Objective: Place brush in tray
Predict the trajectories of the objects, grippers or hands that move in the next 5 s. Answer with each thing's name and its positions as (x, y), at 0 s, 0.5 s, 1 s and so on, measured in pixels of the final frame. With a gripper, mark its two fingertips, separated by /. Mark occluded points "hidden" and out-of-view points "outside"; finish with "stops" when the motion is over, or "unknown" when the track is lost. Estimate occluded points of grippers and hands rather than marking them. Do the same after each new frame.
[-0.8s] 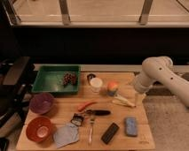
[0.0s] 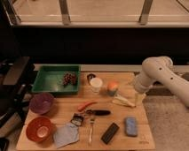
robot's right gripper: (137, 105)/(127, 87) (137, 105)/(127, 87) (137, 105)/(127, 87) (134, 107)/(123, 89) (120, 112)/(107, 96) (114, 117)/(101, 102) (111, 119)/(99, 104) (109, 120)/(97, 105) (106, 120)/(94, 105) (102, 118)/(95, 109) (101, 114)/(100, 112)

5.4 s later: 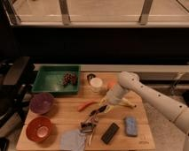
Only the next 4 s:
black-handled brush: (92, 119) (91, 107) (90, 96) (88, 88) (84, 82) (77, 76) (69, 73) (66, 75) (67, 78)
robot's right gripper: (104, 111)/(103, 110) (105, 103)/(104, 102) (104, 90)/(104, 88) (99, 78)/(98, 77) (99, 77)/(98, 75) (87, 68)/(86, 67) (78, 64)/(77, 62) (78, 71)/(72, 60) (77, 76)/(69, 61)

